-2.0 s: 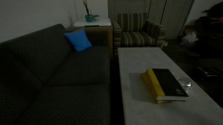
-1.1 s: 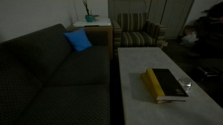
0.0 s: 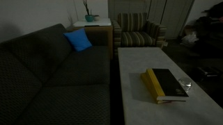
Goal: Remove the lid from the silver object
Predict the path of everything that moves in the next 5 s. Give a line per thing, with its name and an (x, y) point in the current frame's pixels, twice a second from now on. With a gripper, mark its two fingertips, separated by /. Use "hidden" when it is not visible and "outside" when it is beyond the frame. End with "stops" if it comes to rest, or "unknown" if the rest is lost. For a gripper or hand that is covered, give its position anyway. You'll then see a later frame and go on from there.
gripper: outside outside (201, 29)/(215, 34) (201, 34)/(213, 36) (197, 50)/(206, 51) (195, 54)/(199, 53) (192, 72)/(189, 70) (197, 79)/(189, 74) (199, 79)/(188, 74) (196, 79)/(182, 74) (199, 87)/(181, 82)

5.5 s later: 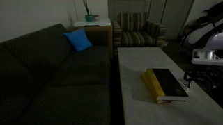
gripper: (210, 92)/(190, 88) (207, 88)/(188, 85) (204, 82)/(187, 81) (203, 80)/(186, 79) (198, 78)/(185, 79) (194, 76)/(183, 79) (189, 76)/(180, 79) (192, 80)/(183, 83) (193, 81)/(183, 83) (190, 79)/(180, 81) (192, 79)/(180, 80)

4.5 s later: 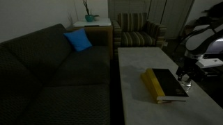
shiny silver lid: (185, 82) (185, 82) (185, 82) (185, 82) (185, 82) (184, 82) (183, 82) (184, 84) (186, 83) (192, 89) (198, 95)
gripper: (190, 79)/(180, 81) (192, 79)/(180, 80) (193, 79)/(181, 80) (190, 80)/(182, 81) (190, 80)/(182, 81) (189, 79)/(181, 79) (188, 80)/(180, 82) (188, 82)/(181, 85) (190, 81)/(183, 83) (195, 79)/(188, 82) (202, 92)/(195, 95)

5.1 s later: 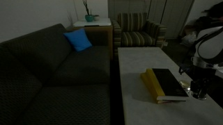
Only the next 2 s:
shiny silver lid: (199, 95) (202, 106) (198, 103) stops
gripper: (202, 94)/(196, 97) (205, 104)/(199, 108) (203, 101)/(196, 104) (204, 99)/(195, 103) (204, 96)/(194, 100)

